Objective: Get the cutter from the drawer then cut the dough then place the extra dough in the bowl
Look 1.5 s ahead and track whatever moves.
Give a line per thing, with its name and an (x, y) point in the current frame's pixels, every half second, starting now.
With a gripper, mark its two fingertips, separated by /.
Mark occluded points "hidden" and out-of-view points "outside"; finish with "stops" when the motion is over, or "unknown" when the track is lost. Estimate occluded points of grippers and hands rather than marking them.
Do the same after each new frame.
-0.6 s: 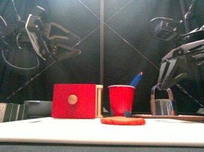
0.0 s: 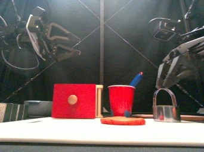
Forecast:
robot's left gripper: (75, 48)/(73, 35) (76, 51)/(76, 39) (84, 60)/(89, 52) (89, 73)/(92, 70)
robot's right gripper: (170, 79)/(157, 82) (163, 70)/(150, 74) (142, 55)/(134, 59) (124, 72)/(124, 72)

